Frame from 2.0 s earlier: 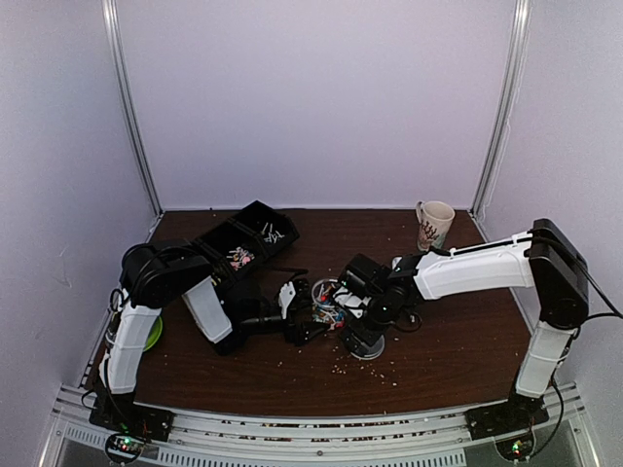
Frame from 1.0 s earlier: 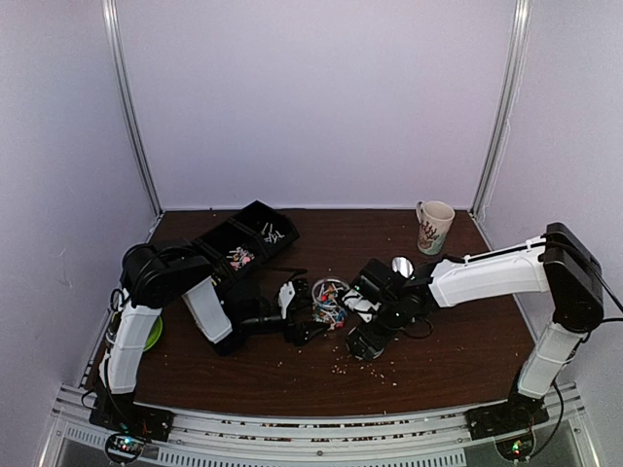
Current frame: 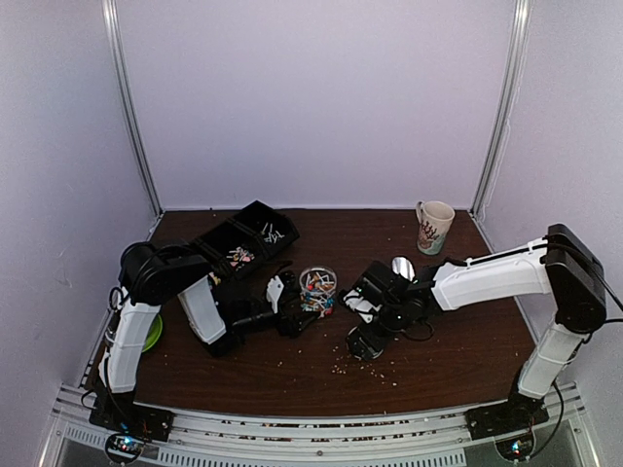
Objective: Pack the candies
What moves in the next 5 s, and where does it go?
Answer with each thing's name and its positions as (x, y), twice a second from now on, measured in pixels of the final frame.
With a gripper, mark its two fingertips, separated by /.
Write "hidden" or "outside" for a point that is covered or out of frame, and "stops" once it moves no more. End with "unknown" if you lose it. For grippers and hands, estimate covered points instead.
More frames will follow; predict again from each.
clear jar of candies: (317, 292) (317, 292) (319, 293) (330, 301) (343, 311) (349, 316) (350, 316) (350, 316) (351, 316) (354, 314) (355, 312)
round silver lid: (365, 343) (363, 342) (366, 335) (365, 314) (357, 300) (350, 301) (351, 297) (351, 299) (351, 300) (355, 298) (357, 297)
robot's left gripper: (304, 292)/(319, 313) (303, 292)/(319, 313) (304, 292)/(319, 314) (318, 297)/(328, 321) (336, 312)/(342, 341) (336, 309)/(342, 342) (335, 309)/(343, 341) (335, 309)/(343, 341) (336, 307)/(344, 339) (341, 304)/(348, 336) (349, 305)/(354, 337)
robot's right gripper: (352, 351)/(378, 325) (353, 355)/(377, 330) (355, 353)/(377, 330) (363, 325)/(387, 298) (344, 317)/(366, 289) (343, 314)/(366, 287) (344, 312)/(368, 286) (341, 314)/(365, 288) (340, 315)/(366, 287) (353, 304)/(379, 279) (359, 302)/(386, 278)

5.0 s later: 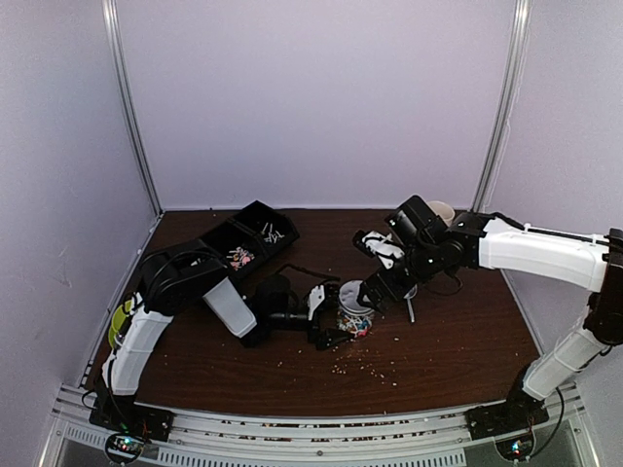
robot's right gripper: (359, 301)/(386, 278) (350, 290)/(374, 273) (350, 294)/(373, 279) (350, 294)/(370, 280) (352, 290)/(367, 280) (358, 290)/(370, 283) (368, 294)/(378, 288) (359, 277)/(375, 268) (350, 283)/(363, 276) (353, 281)/(359, 277) (360, 283)/(364, 281)

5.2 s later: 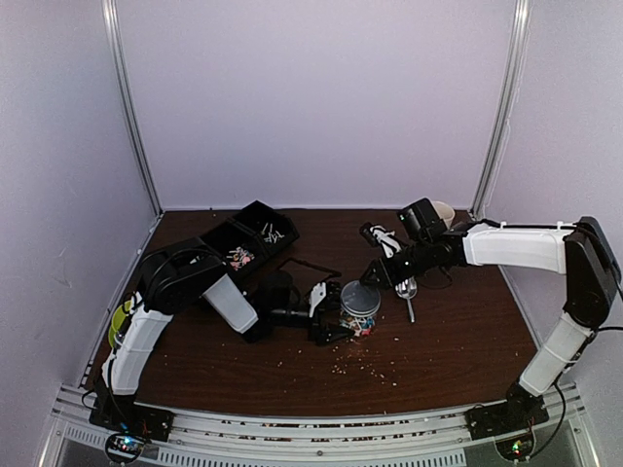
robot's right gripper: (362, 285)/(365, 283) (372, 297)/(378, 295) (365, 302)/(385, 279) (373, 311)/(376, 273) (364, 315)/(363, 275) (360, 320)/(358, 282) (359, 322)/(357, 285) (358, 318)/(357, 285) (356, 317)/(357, 286) (352, 315)/(358, 285) (349, 308)/(363, 281)

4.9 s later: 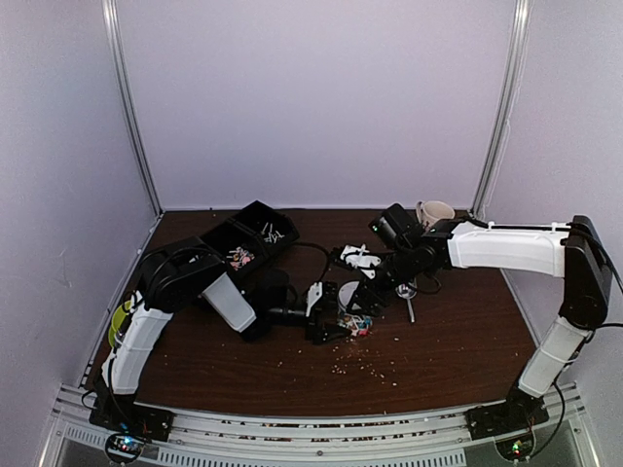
robot's right gripper: (349, 309)/(363, 282) (346, 301)/(367, 279) (343, 302)/(369, 279) (343, 303)/(370, 278) (348, 310)/(374, 285) (351, 318)/(376, 291) (354, 327)/(378, 298) (354, 345)/(374, 313) (354, 279)/(377, 257) (340, 260)/(351, 255) (344, 268)/(353, 265)

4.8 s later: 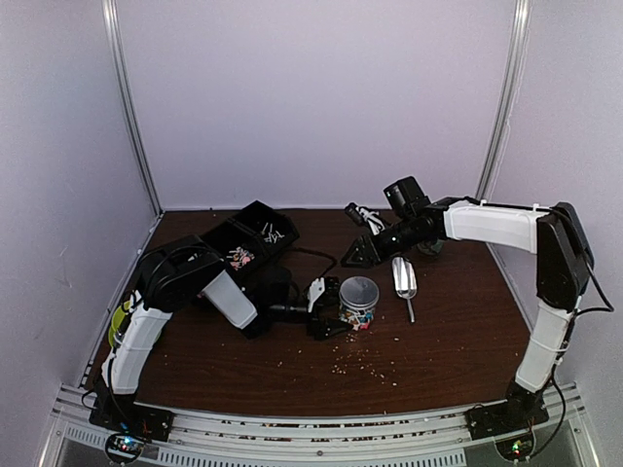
robot's right gripper: (343, 263)/(353, 260) (347, 280)/(356, 277) (354, 282)/(360, 279) (357, 286)/(367, 282) (360, 281)/(369, 277) (361, 282)/(369, 279) (363, 284)/(370, 281) (371, 290)/(376, 287) (380, 297)/(384, 294) (383, 314)/(390, 310) (363, 271)/(372, 266)

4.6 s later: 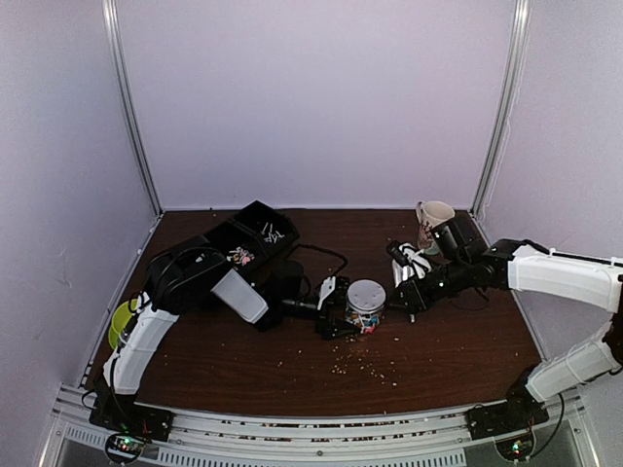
robot's right gripper: (385, 306)/(393, 300) (354, 271)/(363, 266) (351, 275)/(357, 271) (357, 282)/(362, 279) (363, 282)/(366, 281) (376, 291)/(379, 289) (383, 309)/(387, 307) (368, 269)/(376, 264) (352, 278)/(359, 275) (354, 280)/(359, 278) (363, 282)/(366, 281)

